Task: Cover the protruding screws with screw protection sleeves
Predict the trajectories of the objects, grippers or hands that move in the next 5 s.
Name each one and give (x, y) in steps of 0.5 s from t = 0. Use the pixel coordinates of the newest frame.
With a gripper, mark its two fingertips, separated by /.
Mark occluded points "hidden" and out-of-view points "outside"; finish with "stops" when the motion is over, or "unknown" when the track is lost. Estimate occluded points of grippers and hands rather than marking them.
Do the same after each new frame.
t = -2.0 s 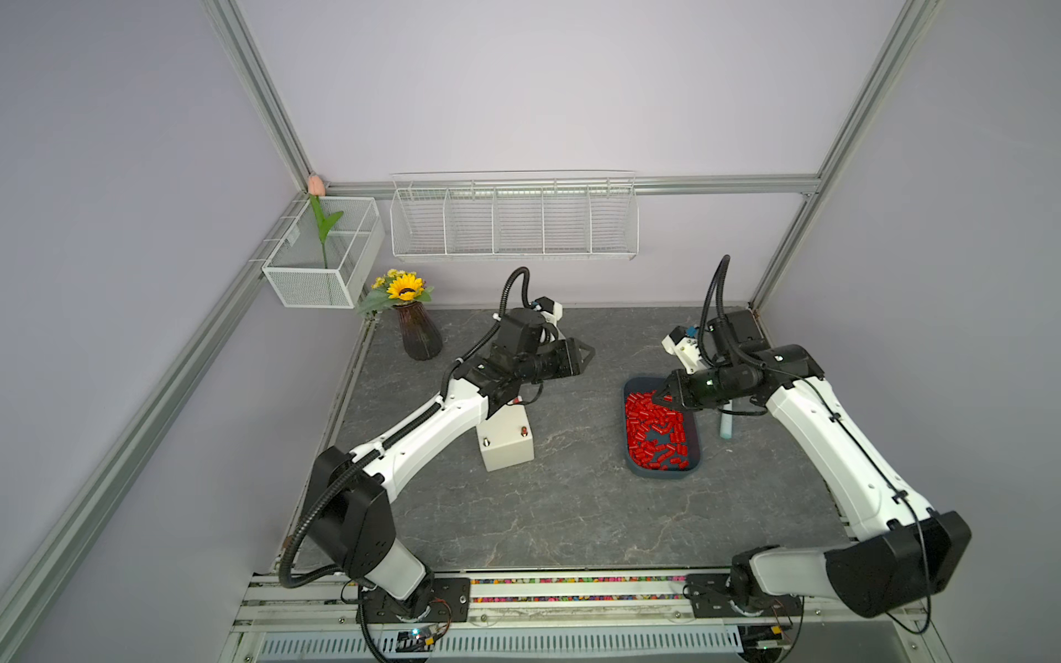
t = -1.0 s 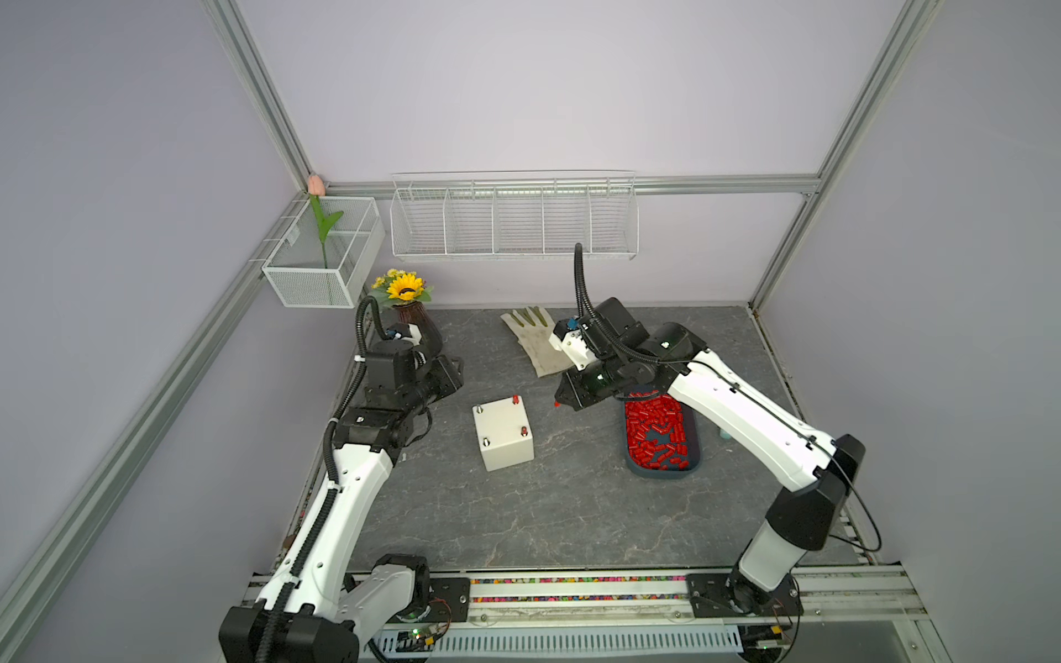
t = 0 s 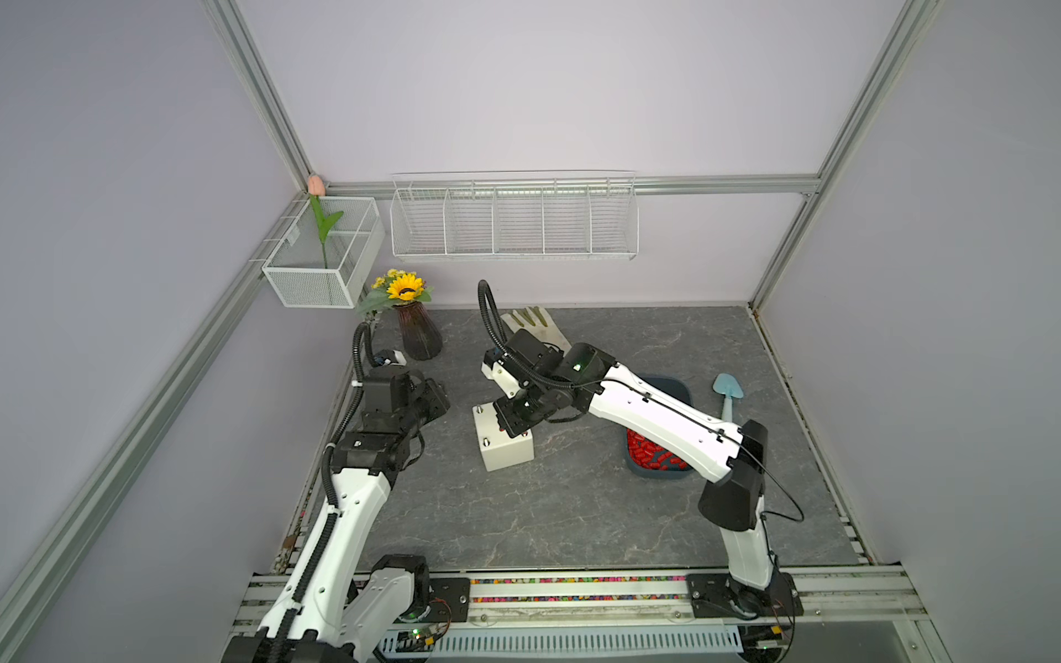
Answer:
robot's right gripper: (501, 424)/(504, 422) (491, 435)/(494, 433) (485, 434)/(488, 432) (482, 433)/(485, 431) (485, 430)/(489, 428) (485, 431)/(488, 430) (484, 433)/(487, 431) (483, 435)/(487, 433) (480, 438)/(485, 435) (480, 443)/(490, 438) (479, 444)/(495, 435)

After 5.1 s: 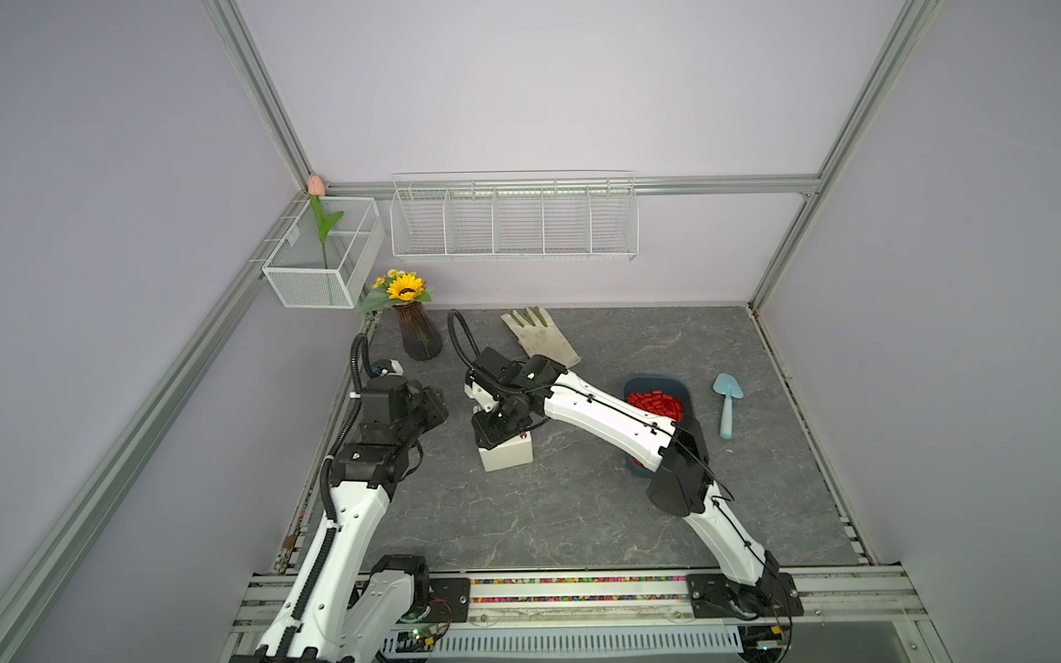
robot's right gripper: (479, 444)/(495, 435) (484, 437)/(491, 434) (481, 432)/(487, 429) (481, 436)/(487, 433) (482, 440)/(488, 437) (482, 440)/(490, 436) (482, 439)/(493, 434) (485, 429)/(497, 423) (510, 413)/(520, 409) (545, 392)/(556, 390) (526, 429)/(536, 425)

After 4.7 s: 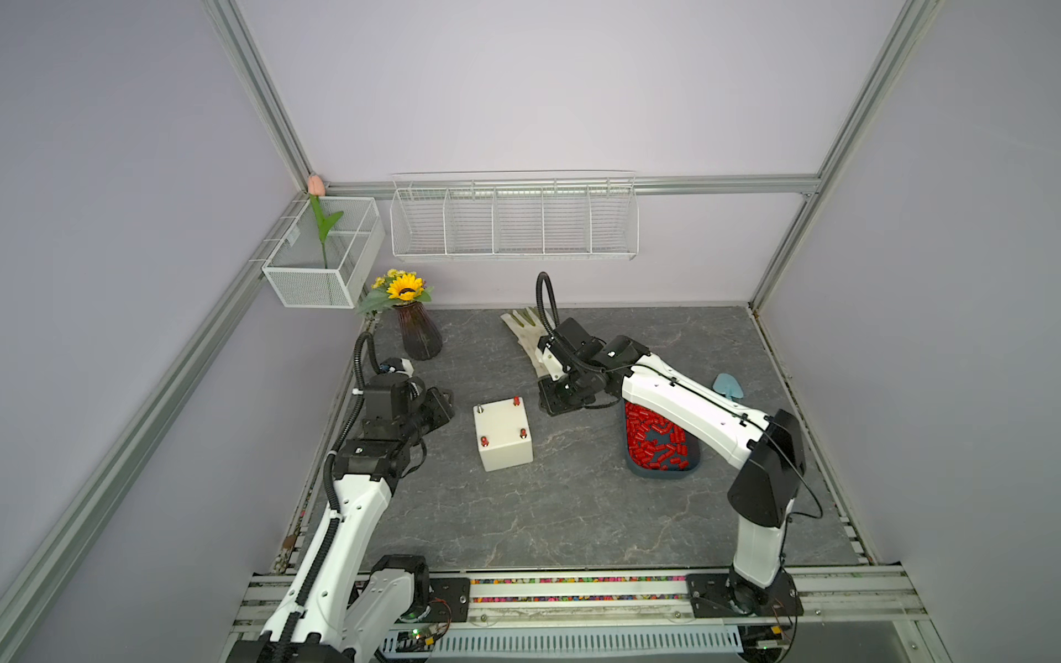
robot's left gripper: (434, 403)/(451, 393) (433, 402)/(450, 393) (433, 402)/(450, 392) (432, 401)/(449, 392) (432, 401)/(449, 392) (438, 402)/(455, 393) (455, 389)/(472, 381) stops
robot's right gripper: (540, 408)/(550, 405) (524, 434)/(534, 431) (523, 434)/(533, 431) (521, 437)/(532, 433) (519, 429)/(539, 422) (581, 396)/(595, 393) (652, 419)/(663, 420) (657, 427)/(667, 427) (646, 423)/(656, 424) stops

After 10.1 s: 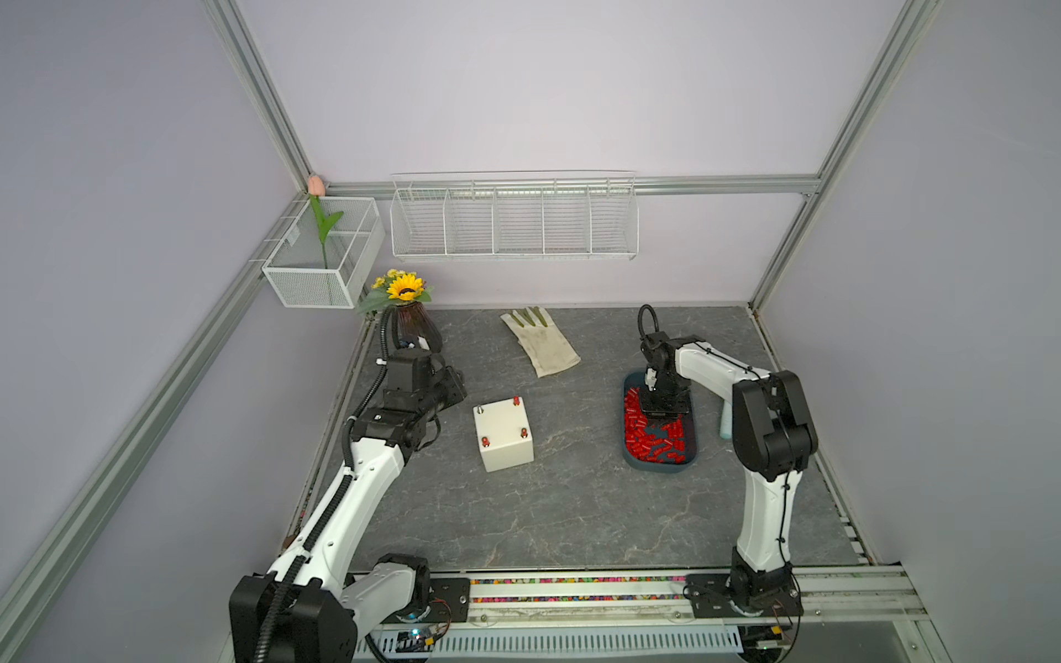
robot's left gripper: (444, 383)/(462, 375) (444, 384)/(462, 375) (444, 384)/(462, 375) (446, 384)/(464, 375) (446, 384)/(464, 375) (446, 384)/(463, 375) (446, 384)/(463, 375) (446, 384)/(463, 375) (445, 384)/(463, 375) (446, 384)/(464, 375) (507, 380)/(528, 377)
robot's right gripper: (649, 425)/(657, 425) (647, 423)/(656, 424) (649, 424)/(654, 424) (653, 416)/(658, 417) (650, 414)/(660, 414) (649, 409)/(658, 410) (648, 410)/(656, 411) (649, 414)/(656, 414) (649, 414)/(654, 414) (650, 414)/(654, 415) (656, 398)/(660, 398)

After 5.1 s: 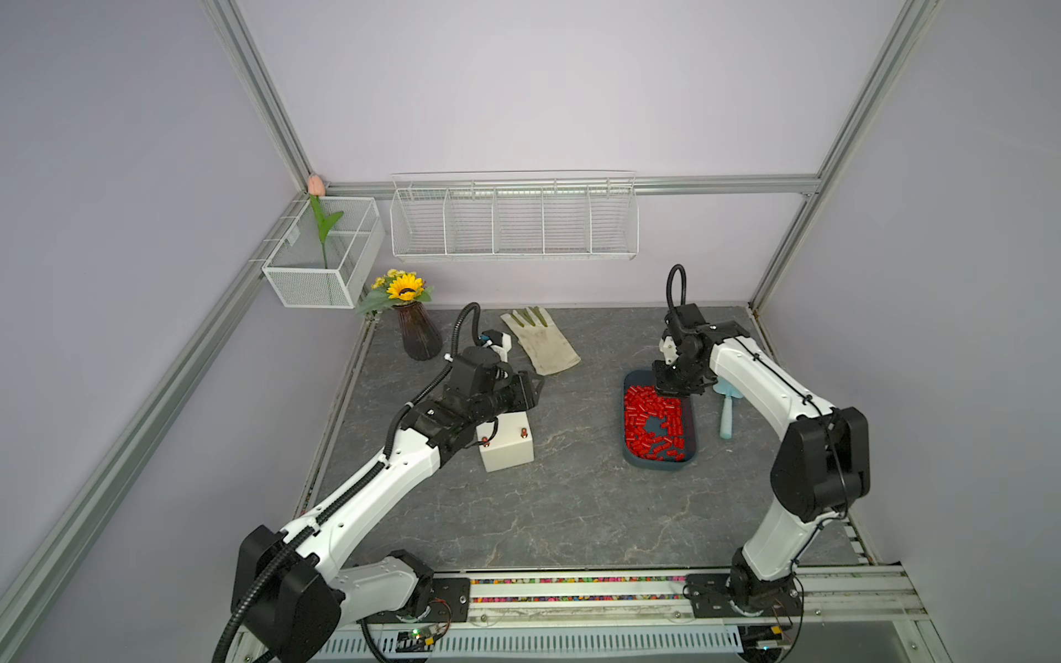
white box with screws: (504, 433) (504, 433) (504, 433) (504, 433) (504, 433) (504, 433) (504, 433) (505, 434) (514, 441) (526, 449) (544, 459)
red screw sleeve: (484, 441) hidden hidden hidden (484, 441) (484, 441) (484, 441) (486, 442) (499, 451) (516, 461) (540, 472)
red screw sleeve: (660, 394) (668, 385) (668, 381) (660, 381) (615, 383) (570, 384) (567, 383) (565, 381) hidden hidden hidden
robot's left gripper: (524, 383)/(544, 380) (592, 399)/(610, 399) (638, 402)/(654, 403) (643, 393)/(659, 394) (540, 369)/(558, 365) (449, 383)/(469, 373) (457, 401)/(477, 388) (466, 406)/(483, 395) (479, 409)/(493, 400) (502, 414)/(516, 406) (524, 421)/(538, 414)
robot's right gripper: (658, 394)/(663, 394) (666, 377)/(671, 378) (666, 373)/(671, 374) (662, 373)/(667, 373) (614, 377)/(619, 376) (568, 384)/(572, 382) (568, 380)/(573, 378) (566, 380)/(571, 378) (564, 378)/(569, 377) (563, 380)/(568, 378) (559, 386)/(564, 384)

